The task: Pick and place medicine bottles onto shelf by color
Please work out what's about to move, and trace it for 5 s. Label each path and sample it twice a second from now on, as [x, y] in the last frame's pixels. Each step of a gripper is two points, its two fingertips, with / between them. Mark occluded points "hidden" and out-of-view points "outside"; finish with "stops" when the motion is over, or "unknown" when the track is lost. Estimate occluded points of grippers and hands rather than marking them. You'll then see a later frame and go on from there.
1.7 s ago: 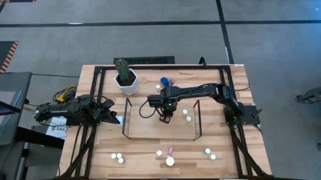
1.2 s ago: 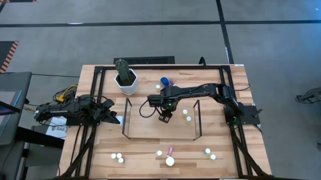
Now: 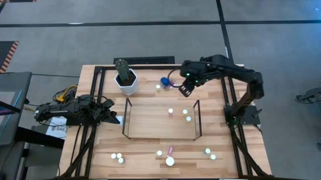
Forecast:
wooden shelf with black frame: [162, 120] [162, 120] [162, 120] [162, 120] [162, 120] [162, 120] [161, 119] [159, 118] [159, 120] [159, 120] [154, 118]
robot's left gripper: [120, 123]/[117, 123] [120, 123]/[117, 123] [120, 123]/[117, 123] [120, 123]/[118, 123] [119, 125]/[117, 124] [117, 127]/[116, 126] [126, 110]/[125, 110] [123, 104]/[122, 105] [125, 111]/[125, 112] [124, 112]/[124, 113] [118, 108]/[119, 108]
robot's right gripper: [185, 86]/[190, 81] [193, 87]/[198, 81] [202, 97]/[208, 92] [208, 123]/[211, 116] [222, 132]/[223, 127] [223, 133]/[225, 129] [225, 143]/[228, 138] [224, 150]/[227, 142] [224, 149]/[226, 142] [225, 150]/[227, 143] [228, 152]/[230, 145]

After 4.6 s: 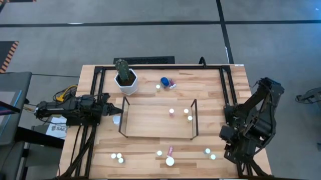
yellow bottle with white cap: [190, 120] [183, 120] [187, 120] [187, 120] [185, 120] stops
robot's left gripper: [124, 111]/[124, 112] [117, 108]/[119, 108] [123, 107]/[124, 107] [124, 108]/[126, 108] [123, 108]/[125, 108] [124, 108]/[125, 108] [123, 112]/[124, 112] [123, 111]/[125, 111] [123, 111]/[125, 111] [124, 110]/[125, 110] [120, 110]/[122, 110]

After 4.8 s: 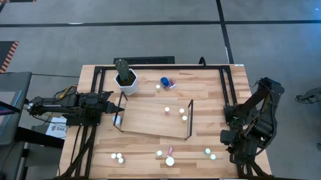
wooden shelf with black frame: [154, 118] [152, 118] [152, 118] [152, 118] [153, 118] [156, 119] [159, 120] stops
robot's left gripper: [123, 110]/[124, 110] [119, 109]/[122, 110] [110, 100]/[112, 100] [112, 103]/[115, 103] [119, 107]/[123, 109] [124, 110]/[128, 111] [128, 110]/[132, 112] [121, 107]/[125, 108] [121, 94]/[118, 103] [126, 93]/[124, 98] [138, 91]/[136, 101]
robot's right gripper: [227, 151]/[227, 144] [227, 151]/[227, 144] [227, 151]/[227, 144] [226, 154]/[226, 147] [225, 157]/[225, 149] [225, 157]/[225, 149] [225, 157]/[225, 149] [225, 157]/[225, 149] [225, 157]/[225, 149] [225, 155]/[223, 147] [211, 158]/[210, 151]

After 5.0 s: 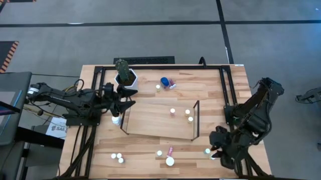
robot's left gripper: [138, 91]/[136, 101] [139, 93]/[136, 103] [139, 95]/[134, 103] [139, 102]/[130, 110] [136, 99]/[126, 107] [136, 97]/[127, 106] [136, 91]/[129, 99] [136, 89]/[129, 97] [136, 89]/[129, 97] [136, 90]/[129, 97] [136, 94]/[128, 101]
robot's right gripper: [211, 158]/[210, 151] [195, 159]/[194, 152] [189, 162]/[188, 157] [210, 162]/[213, 158] [208, 163]/[213, 158] [211, 160]/[216, 153] [214, 161]/[219, 154] [212, 161]/[216, 154] [210, 159]/[214, 154] [212, 161]/[215, 157] [217, 162]/[219, 157]

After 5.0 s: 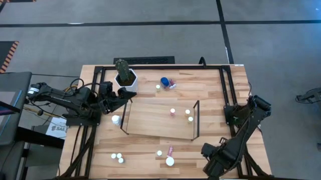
robot's left gripper: [136, 94]/[128, 101] [136, 99]/[126, 107] [135, 105]/[123, 113] [136, 100]/[125, 108] [137, 94]/[128, 101] [137, 92]/[129, 100] stops
robot's right gripper: [217, 162]/[219, 157] [198, 154]/[201, 150] [179, 127]/[182, 124] [176, 110]/[179, 106] [177, 109]/[178, 104] [181, 112]/[181, 107] [181, 115]/[180, 110] [179, 117]/[178, 113] [176, 119]/[176, 114] [178, 119]/[178, 115] [178, 116]/[178, 111]

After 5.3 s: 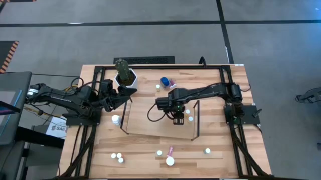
robot's left gripper: [137, 90]/[130, 97] [137, 90]/[130, 97] [137, 90]/[130, 97] [137, 97]/[128, 103] [137, 98]/[128, 104] [137, 91]/[130, 97] [137, 89]/[131, 93] [138, 91]/[133, 95] [138, 92]/[133, 96] [138, 92]/[133, 96] [138, 95]/[133, 100]
robot's right gripper: [180, 116]/[180, 109] [183, 113]/[183, 106] [189, 109]/[191, 101] [213, 137]/[219, 131] [216, 155]/[221, 148] [212, 153]/[216, 146] [209, 151]/[213, 144] [206, 151]/[211, 144] [206, 154]/[211, 147] [212, 158]/[212, 149] [213, 155]/[211, 146]

